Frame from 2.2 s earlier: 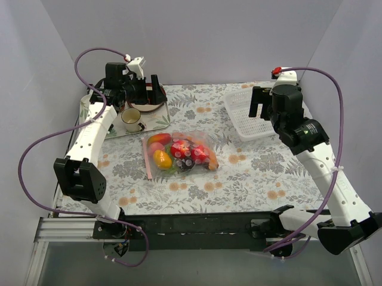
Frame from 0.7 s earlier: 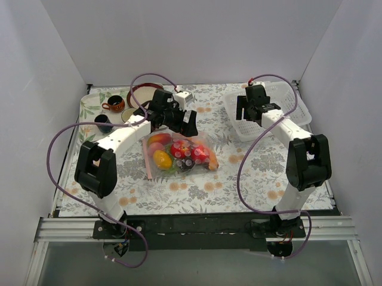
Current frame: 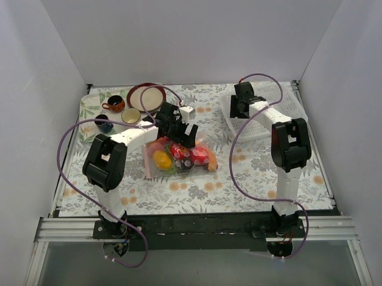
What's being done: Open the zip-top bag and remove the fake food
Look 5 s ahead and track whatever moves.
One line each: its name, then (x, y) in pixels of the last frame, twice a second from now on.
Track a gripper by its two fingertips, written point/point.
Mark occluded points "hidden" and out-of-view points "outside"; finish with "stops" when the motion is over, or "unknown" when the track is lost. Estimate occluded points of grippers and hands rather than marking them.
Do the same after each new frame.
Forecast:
clear zip-top bag of fake food: (180, 155) (176, 160) (173, 164) (168, 166) (164, 166) (164, 166) (164, 166) (164, 165) (161, 155) (157, 138) (161, 138)
white perforated plastic basket: (263, 111) (256, 126) (249, 143) (242, 155) (239, 158) stops
pink fake peach: (156, 150) (152, 153) (149, 157) (145, 159) (143, 159) (143, 159) (143, 159) (143, 159) (147, 147) (154, 128) (166, 136)
red-orange fake mango: (159, 139) (156, 143) (153, 147) (150, 149) (147, 149) (147, 149) (147, 149) (147, 149) (147, 135) (149, 112) (175, 119)
robot's left gripper: (180, 138)/(195, 146) (178, 144)/(192, 152) (169, 147)/(182, 157) (164, 141)/(178, 150) (116, 128)/(135, 134) (116, 165)/(126, 164) (123, 167)/(133, 166) (133, 168)/(138, 167) (132, 157)/(132, 157) (144, 121)/(145, 122) (146, 130)/(147, 132)
robot's right gripper: (235, 116)/(248, 116) (224, 152)/(235, 151) (224, 178)/(233, 176) (201, 161)/(212, 160) (216, 142)/(230, 141) (226, 137)/(241, 137) (227, 137)/(242, 137) (227, 135)/(242, 136) (227, 135)/(241, 135) (212, 127)/(227, 125) (197, 134)/(213, 125)

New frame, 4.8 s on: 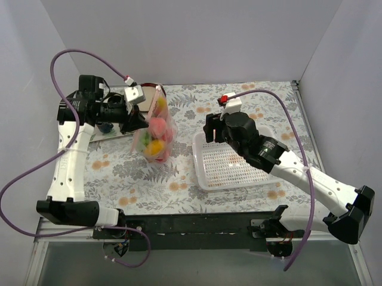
clear zip-top bag of fake food: (155, 129) (170, 148) (171, 135) (174, 136) (174, 137) (174, 137) (173, 140) (172, 140) (172, 139) (172, 138) (168, 142)
pink fake peach: (157, 127) (178, 143) (178, 118) (179, 121) (180, 123) (180, 123) (178, 124) (179, 124) (180, 124) (177, 124) (171, 132)
red-orange fake mango: (161, 106) (194, 135) (192, 124) (193, 124) (193, 125) (193, 126) (191, 126) (192, 126) (194, 125) (192, 124) (188, 129)
robot's left gripper: (149, 123)/(149, 125) (143, 135)/(143, 138) (144, 111)/(153, 133) (162, 93)/(177, 103) (176, 95)/(188, 106) (181, 102)/(190, 114) (181, 112)/(183, 114) (182, 115)/(183, 115) (184, 112)/(184, 112) (181, 105)/(182, 105) (175, 119)/(175, 120)
robot's right gripper: (203, 127)/(219, 123) (185, 143)/(196, 128) (189, 138)/(203, 123) (193, 142)/(207, 128) (194, 145)/(208, 132) (197, 144)/(211, 131) (197, 142)/(211, 129) (199, 141)/(213, 128) (201, 140)/(216, 127) (204, 137)/(221, 125) (205, 141)/(221, 129)

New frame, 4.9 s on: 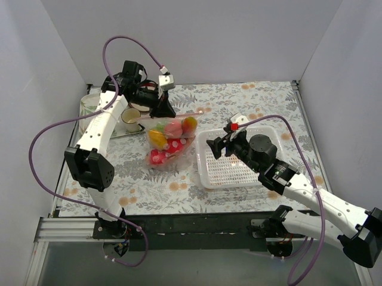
clear zip-top bag of fake food: (169, 141) (162, 153) (161, 157) (161, 158) (162, 159) (164, 161) (165, 162) (166, 162) (166, 162) stops
pink fake peach: (173, 129) (163, 147) (163, 152) (164, 154) (164, 155) (164, 156) (165, 158) (165, 157) (164, 158) (166, 160) (167, 161)
red-orange fake mango: (189, 126) (181, 143) (181, 148) (182, 150) (182, 153) stops
robot's left gripper: (176, 115)/(176, 116) (168, 128)/(168, 129) (168, 131)/(168, 132) (169, 131)/(169, 132) (170, 132)/(170, 133) (180, 128)/(179, 149) (183, 142)/(182, 150) (180, 140)/(180, 145) (179, 141)/(179, 142) (176, 142)/(176, 143) (176, 142)/(176, 143)
robot's right gripper: (207, 140)/(223, 128) (197, 147)/(210, 133) (190, 148)/(198, 133) (188, 141)/(191, 134) (185, 139)/(185, 138) (185, 141)/(185, 140) (185, 141)/(185, 141) (185, 140)/(185, 139) (186, 145)/(190, 125) (191, 156)/(196, 135) (188, 153)/(193, 132)

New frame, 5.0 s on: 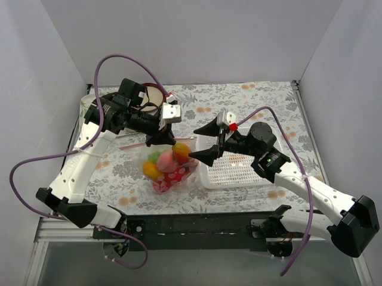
clear zip-top bag of fake food: (168, 164) (169, 165) (169, 166) (170, 166) (171, 166) (173, 164) (177, 161) (177, 158) (169, 155) (162, 155) (170, 160)
pink fake peach: (167, 161) (168, 163) (168, 164) (169, 164) (169, 163) (171, 161) (175, 159) (175, 156) (167, 155) (160, 160) (168, 165)
red-orange fake mango: (183, 153) (184, 155) (184, 156) (183, 156) (184, 156) (186, 155) (190, 153) (190, 152) (183, 153) (177, 163) (188, 168)
robot's left gripper: (176, 142)/(176, 143) (177, 143)/(177, 144) (184, 124)/(186, 145) (195, 128)/(196, 141) (195, 136)/(196, 139) (192, 135)/(192, 138) (175, 133)/(176, 136) (135, 128)/(137, 131) (129, 120)/(130, 122) (138, 132)/(139, 134) (151, 141)/(152, 143)
robot's right gripper: (188, 153)/(193, 132) (185, 144)/(185, 144) (185, 146)/(185, 146) (185, 146)/(185, 146) (185, 145)/(185, 145) (186, 143)/(186, 143) (193, 143)/(193, 143) (193, 139)/(193, 139) (187, 141)/(187, 141) (181, 166)/(185, 153) (184, 139)/(184, 139)

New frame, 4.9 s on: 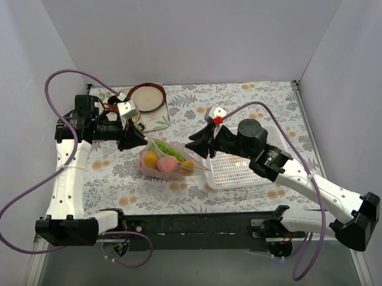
clear zip-top bag of fake food: (169, 160) (172, 162) (173, 162) (173, 162) (173, 162) (172, 164) (172, 167) (173, 169) (171, 174) (169, 177) (167, 177)
pink fake peach: (167, 164) (173, 167) (174, 167) (174, 167) (174, 168) (174, 169) (177, 174) (179, 178) (178, 184) (178, 189) (178, 190)
red-orange fake mango: (187, 167) (192, 172) (193, 171) (194, 171) (195, 172) (194, 173) (197, 178) (199, 182) (196, 191) (193, 196) (193, 195)
robot's left gripper: (147, 139)/(148, 142) (159, 141)/(160, 143) (159, 140)/(160, 142) (159, 141)/(159, 143) (158, 142)/(159, 144) (159, 142)/(160, 144) (160, 140)/(162, 146) (150, 131)/(155, 140) (145, 150)/(151, 154) (153, 157)/(154, 157) (150, 147)/(150, 148)
robot's right gripper: (185, 145)/(188, 138) (170, 159)/(170, 159) (176, 160)/(176, 160) (180, 161)/(180, 161) (184, 154)/(184, 154) (180, 161)/(180, 161) (177, 172)/(180, 167) (179, 178)/(190, 160) (183, 196)/(192, 176) (176, 201)/(184, 182) (173, 194)/(181, 179)

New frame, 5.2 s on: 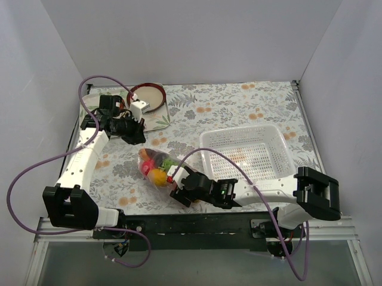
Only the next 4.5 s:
clear zip-top bag of fake food: (167, 175) (169, 180) (173, 181) (165, 174) (163, 172) (164, 175) (163, 178) (161, 179) (159, 179) (157, 178)
pink fake peach: (178, 190) (183, 194) (186, 196) (184, 191) (212, 163) hidden hidden (242, 148) (250, 148) (251, 147)
red-orange fake mango: (193, 195) (196, 199) (199, 199) (189, 180) (183, 179) (185, 177) (186, 176) (186, 178) (185, 180) (184, 181)
robot's left gripper: (145, 140)/(146, 141) (142, 152)/(151, 156) (157, 155)/(159, 155) (142, 145)/(143, 145) (137, 143)/(138, 143) (132, 158)/(133, 158) (123, 176)/(124, 176) stops
robot's right gripper: (177, 195)/(185, 180) (183, 204)/(190, 188) (185, 207)/(192, 191) (186, 204)/(193, 188) (201, 180)/(212, 167) (225, 157)/(244, 149) (216, 158)/(235, 147) (201, 181)/(201, 181) (187, 189)/(195, 179) (179, 183)/(192, 170)

